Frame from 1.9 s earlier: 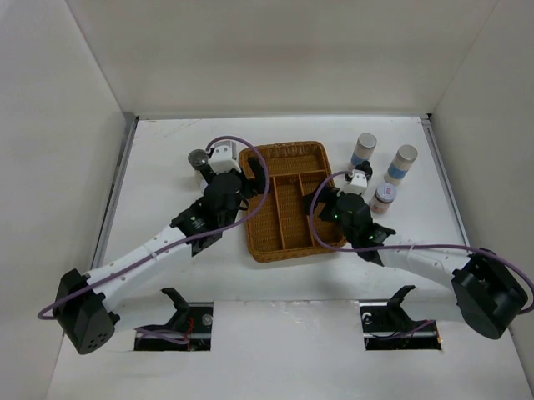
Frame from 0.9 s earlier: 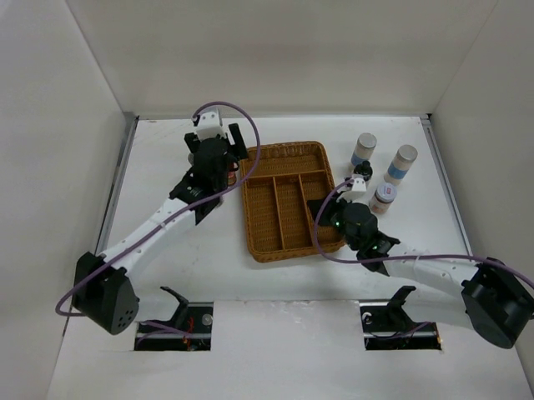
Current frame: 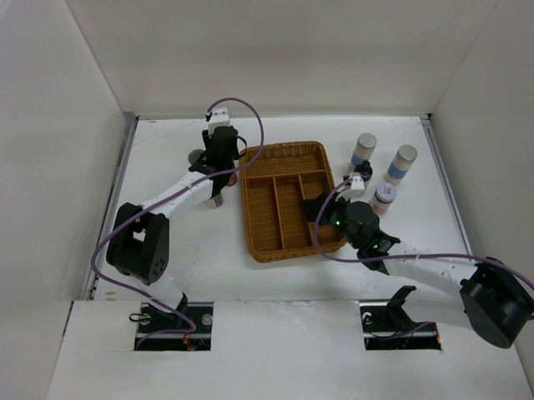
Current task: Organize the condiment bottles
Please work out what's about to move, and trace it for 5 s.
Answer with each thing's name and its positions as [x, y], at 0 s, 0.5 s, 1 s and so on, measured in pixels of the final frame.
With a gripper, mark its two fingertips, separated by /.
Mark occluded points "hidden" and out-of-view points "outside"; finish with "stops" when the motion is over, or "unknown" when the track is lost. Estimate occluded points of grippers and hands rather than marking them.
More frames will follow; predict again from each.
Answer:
red sauce bottle with yellow cap: [229, 166] hidden hidden hidden [256, 155] stops
white bottle with black cap: [360, 178] [360, 178] [360, 178] [360, 178] [360, 178] [360, 178] [360, 178] [359, 178] [354, 167] [302, 160] [287, 158]
robot's left gripper: [218, 147]/[228, 146] [223, 134]/[234, 133] [247, 118]/[258, 118] [250, 139]/[260, 139] [240, 139]/[269, 137] [226, 154]/[245, 151] [241, 193]/[266, 192] [246, 192]/[269, 191] [244, 192]/[267, 191] [237, 192]/[261, 190] [237, 192]/[260, 190]
robot's right gripper: [300, 201]/[310, 200] [302, 201]/[313, 200] [307, 199]/[318, 199] [306, 198]/[320, 198] [307, 198]/[320, 198] [323, 173]/[335, 174] [354, 166]/[381, 173] [349, 168]/[371, 172] [354, 161]/[373, 165] [287, 145]/[305, 144] [278, 154]/[302, 152]

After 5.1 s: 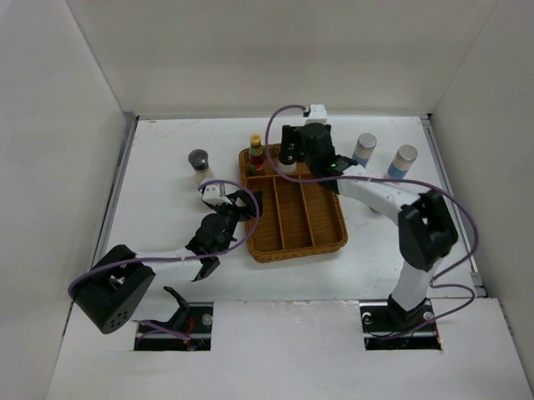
blue-label shaker with silver lid: [362, 153] [362, 153] [357, 150] [332, 135] [306, 152] stops
robot's left gripper: [237, 192]/[260, 190] [238, 193]/[261, 191] [238, 193]/[261, 191] [238, 193]/[261, 191] [238, 193]/[261, 191] [234, 193]/[258, 190] [205, 174]/[233, 164] [198, 188]/[226, 180] [202, 187]/[220, 181] [236, 168]/[256, 166] [252, 183]/[271, 182]
robot's right gripper: [285, 144]/[311, 143] [358, 127]/[384, 135] [355, 144]/[373, 148] [334, 125]/[353, 127] [302, 146]/[319, 145] [297, 144]/[322, 144] [330, 148]/[334, 148] [313, 199]/[334, 200] stops

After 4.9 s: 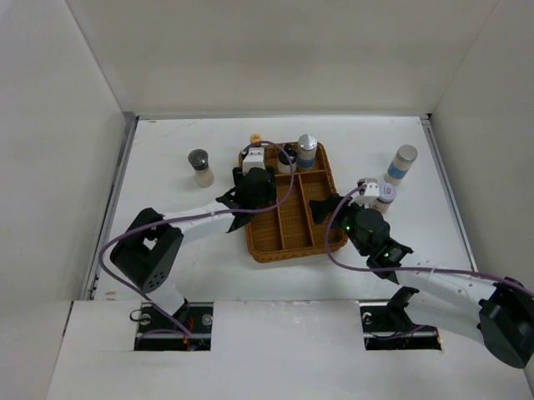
salt grinder with dark top: [200, 168] hidden hidden hidden hidden [227, 178] [247, 200] [265, 217] stops
light brown jar with white lid: [382, 198] [382, 198] [382, 198] [382, 198] [382, 198] [382, 198] [382, 198] [382, 198] hidden [381, 198] [372, 191]
robot's left gripper: [251, 184]/[270, 184] [242, 164]/[271, 162] [187, 160]/[215, 150] [186, 157]/[213, 148] [187, 160]/[209, 153] [201, 167]/[220, 163] [240, 187]/[262, 190] [257, 203]/[277, 208] [252, 197]/[283, 204] [210, 197]/[239, 190] [211, 201]/[238, 192]
robot's right gripper: [310, 201]/[331, 201] [310, 201]/[331, 201] [310, 201]/[332, 201] [309, 201]/[331, 202] [308, 202]/[331, 202] [308, 202]/[331, 202] [322, 200]/[322, 200] [315, 200]/[322, 199] [356, 176]/[383, 187] [376, 187]/[402, 200] [376, 186]/[394, 195]

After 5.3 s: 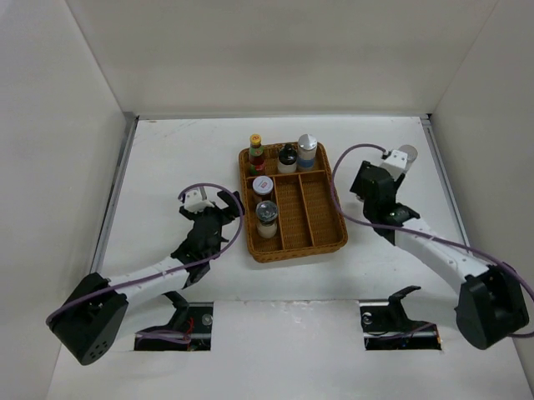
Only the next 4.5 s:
light brown jar with white lid: [367, 188] [323, 179] [315, 180] stops
blue-label shaker with silver lid: [400, 164] [400, 164] [400, 164] [400, 164] [400, 164] [392, 165] [356, 184] [329, 210] [326, 216] [326, 216]
robot's left gripper: [209, 201]/[236, 191] [204, 202]/[230, 191] [206, 202]/[232, 192] [207, 202]/[233, 192] [210, 202]/[236, 193] [211, 203]/[237, 194] [207, 201]/[232, 191] [198, 204]/[223, 191] [196, 202]/[222, 189] [199, 205]/[226, 192]
robot's right gripper: [361, 177]/[381, 184] [302, 169]/[322, 170] [308, 174]/[327, 175] [339, 138]/[367, 147] [400, 143]/[426, 156] [396, 148]/[413, 156] [349, 166]/[369, 170] [321, 207]/[340, 204] [322, 202]/[350, 201] [372, 184]/[392, 199]

